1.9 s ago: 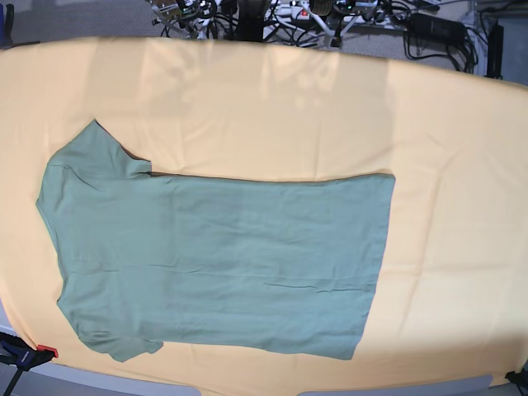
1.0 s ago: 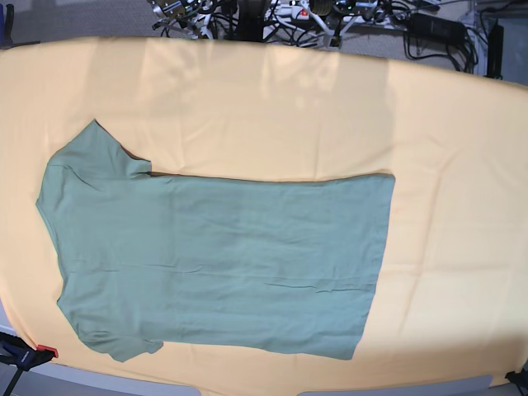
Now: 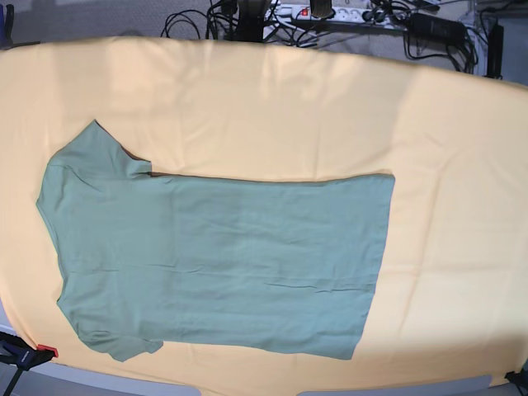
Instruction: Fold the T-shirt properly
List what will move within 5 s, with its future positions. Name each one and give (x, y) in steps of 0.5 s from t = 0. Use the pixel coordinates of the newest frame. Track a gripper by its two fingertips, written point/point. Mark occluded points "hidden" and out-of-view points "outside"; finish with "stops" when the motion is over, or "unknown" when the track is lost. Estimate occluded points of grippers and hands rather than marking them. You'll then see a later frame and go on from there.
green T-shirt: (210, 254) (210, 254) (210, 254) (210, 254) (210, 254) (210, 255) (210, 256) (209, 256) (208, 252) (205, 219) (208, 179)
robot's left gripper: outside (403, 40)/(403, 40) (422, 130)/(421, 130) (412, 180)/(406, 163) (387, 207)/(384, 179) (373, 208)/(373, 206) (373, 208)/(372, 206) (371, 211)/(371, 209) (376, 202)/(376, 200) (386, 172)/(386, 170) (394, 103)/(394, 101)
robot's right gripper: outside outside (99, 82)/(98, 82) (111, 142)/(100, 150) (118, 135)/(94, 153) (119, 136)/(98, 154) (98, 130)/(80, 147) (94, 139)/(92, 141) (89, 130)/(88, 131) (71, 86)/(69, 88) (77, 41)/(76, 42)

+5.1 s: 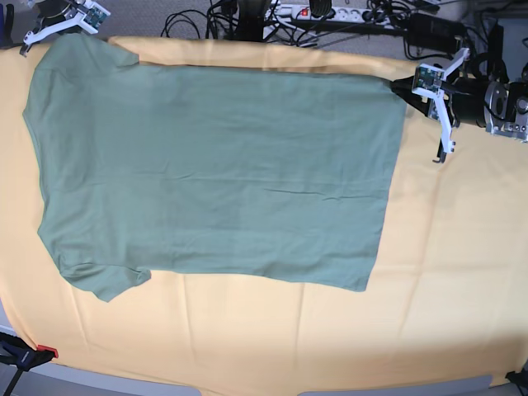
green T-shirt: (209, 170) (208, 168) (208, 183) (208, 197) (208, 203) stops
robot's left gripper: (394, 94)/(394, 92) (385, 92)/(385, 90) (375, 156)/(375, 154) (385, 208)/(385, 206) (383, 207)/(382, 205) (383, 207)/(383, 205) (397, 239)/(390, 209) (399, 213)/(396, 183) (396, 212)/(393, 181) (393, 203)/(392, 172) (390, 179)/(392, 148)
robot's right gripper: (78, 33)/(77, 34) (89, 48)/(87, 50) (87, 116)/(85, 118) (74, 162)/(72, 164) (55, 181)/(53, 182) (59, 188)/(57, 189) (73, 184)/(51, 200) (76, 113)/(59, 135) (58, 108)/(42, 130) (49, 115)/(33, 136) (33, 138)/(32, 140)

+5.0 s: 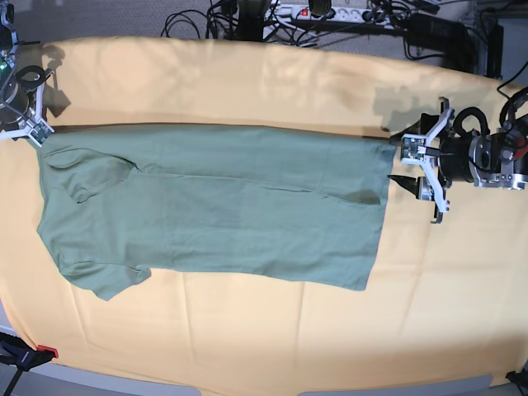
green T-shirt: (208, 203) (208, 203) (208, 203) (208, 203) (208, 203) (209, 200) (212, 183) (214, 145) (217, 134) stops
robot's left gripper: (390, 179)/(392, 148) (389, 155)/(393, 126) (383, 160)/(387, 132) (375, 176)/(377, 148) (375, 164)/(375, 162) (378, 155)/(378, 153) (399, 147)/(399, 145) (404, 99)/(404, 97) (404, 73)/(404, 71) (411, 122)/(414, 99) (429, 228)/(419, 209)
robot's right gripper: (33, 138)/(32, 140) (33, 140)/(31, 142) (33, 140)/(32, 142) (34, 141)/(32, 143) (33, 141)/(31, 143) (34, 131)/(32, 133) (42, 108)/(40, 111) (42, 61)/(41, 64) (42, 55)/(41, 57) (44, 59)/(31, 87) (29, 108)/(10, 135)

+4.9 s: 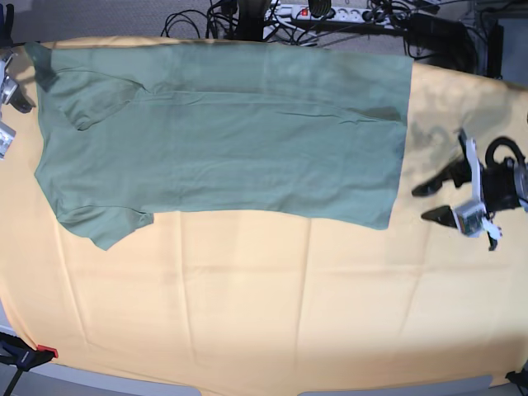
green T-shirt: (217, 134) (217, 134) (217, 134) (217, 134) (217, 134) (217, 134) (219, 143) (224, 166) (227, 186) (228, 182) (228, 178)
robot's left gripper: (422, 213)/(414, 191) (432, 230)/(421, 222) (379, 220)/(369, 213) (367, 213)/(366, 213) (367, 213)/(366, 213) (367, 214)/(366, 213) (367, 214)/(366, 214) (370, 235)/(369, 234) (371, 288)/(370, 287) (362, 263)/(362, 263) (363, 247)/(363, 246)
robot's right gripper: (28, 109)/(10, 137) (32, 110)/(12, 137) (33, 111)/(13, 138) (42, 146)/(17, 168) (51, 227)/(30, 227) (64, 240)/(52, 231) (83, 236)/(74, 228) (60, 251)/(59, 251) (62, 282)/(60, 281) (89, 259)/(87, 259) (88, 225)/(86, 226)

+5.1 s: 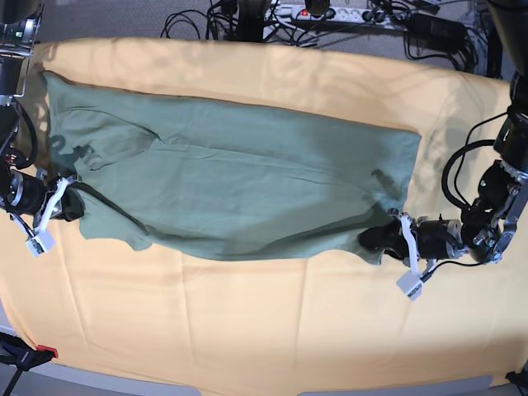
green T-shirt: (228, 177) (228, 169) (228, 164) (225, 171) (225, 169) (226, 157) (226, 152) stops
robot's left gripper: (363, 245)/(362, 244) (380, 241)/(379, 240) (396, 228)/(396, 228) (386, 247)/(385, 246) (372, 249)/(372, 248) (381, 224)/(380, 223) (389, 201)/(388, 200) (388, 181)/(385, 176) (389, 183)/(380, 167) stops
robot's right gripper: (84, 223)/(82, 224) (72, 223)/(70, 223) (71, 223)/(69, 224) (47, 246)/(45, 247) (47, 238)/(45, 238) (55, 219)/(53, 220) (69, 202)/(67, 203) (65, 206)/(63, 206) (86, 225)/(66, 233) (93, 216)/(71, 222) (97, 222)/(96, 223)

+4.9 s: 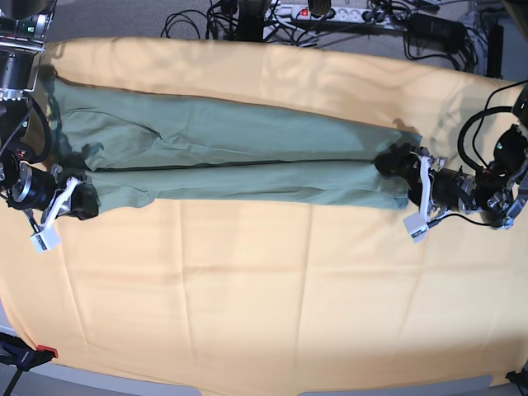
robot's left gripper: (388, 183)/(378, 168) (388, 183)/(378, 168) (386, 183)/(377, 168) (386, 183)/(377, 168) (386, 183)/(377, 168) (387, 183)/(378, 168) (412, 239)/(400, 225) (488, 276)/(473, 273) (482, 232)/(469, 231) (453, 198)/(441, 197) (424, 191)/(411, 190)
robot's right gripper: (97, 220)/(96, 221) (101, 224)/(77, 229) (118, 209)/(99, 214) (114, 215)/(113, 215) (121, 180)/(120, 181) (114, 147)/(112, 148) (107, 147)/(97, 159) (101, 164)/(100, 164) (101, 153)/(100, 154) stops

